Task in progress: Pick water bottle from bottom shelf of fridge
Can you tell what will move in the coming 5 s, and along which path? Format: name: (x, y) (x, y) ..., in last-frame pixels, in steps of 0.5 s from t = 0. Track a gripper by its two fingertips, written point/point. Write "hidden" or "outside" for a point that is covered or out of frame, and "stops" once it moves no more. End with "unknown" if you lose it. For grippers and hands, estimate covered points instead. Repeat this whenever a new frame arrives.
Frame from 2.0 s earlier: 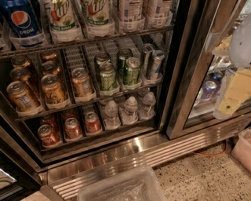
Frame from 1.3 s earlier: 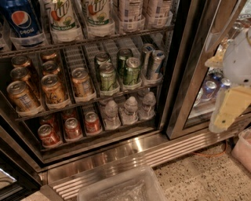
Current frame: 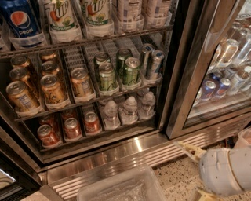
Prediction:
robot gripper with yellow fingers: (175, 143)/(188, 199) (166, 154)/(174, 199) (158, 166)/(159, 199) (156, 158)/(142, 199) (156, 154)/(134, 199) (158, 148)/(133, 190) (160, 142)/(131, 179) (160, 137)/(133, 178) (161, 137)/(133, 178) (158, 131)/(131, 170) (156, 128)/(132, 162)

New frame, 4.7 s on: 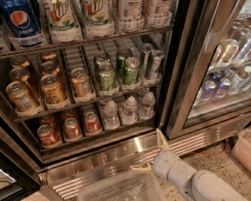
robot gripper with yellow fingers: (157, 129)/(131, 167) (156, 128)/(132, 160) (154, 128)/(134, 153) (154, 125)/(135, 146) (158, 120)/(138, 137) (160, 116)/(140, 130) (159, 114)/(143, 124) (158, 111)/(144, 120) (157, 109)/(143, 117) (157, 107)/(142, 115) (156, 105)/(141, 113)

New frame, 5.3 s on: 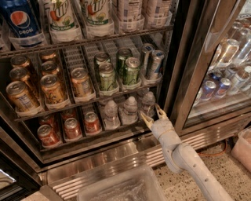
robot gripper with yellow fingers: (156, 104)/(140, 111) (156, 104)/(139, 112) (156, 103)/(138, 112) (155, 102)/(137, 112) (155, 102)/(137, 111) (156, 101)/(136, 111) (156, 100)/(136, 112) (155, 100)/(136, 111) (155, 99)/(137, 111) stops

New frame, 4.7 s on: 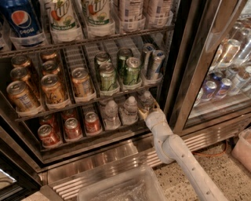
clear plastic water bottle: (146, 103) (146, 106) (146, 115) (146, 127) (146, 135) (146, 126) (145, 122) (142, 123) (137, 118) (131, 107) (125, 97)
robot gripper with yellow fingers: (153, 98)/(138, 108) (152, 99)/(138, 109) (152, 107)/(137, 118) (151, 118)/(136, 131) (152, 128)/(134, 141) (153, 118)/(134, 134) (150, 114)/(131, 133) (146, 113)/(128, 137) (141, 105)/(124, 134) (134, 92)/(119, 125) (127, 79)/(114, 116)

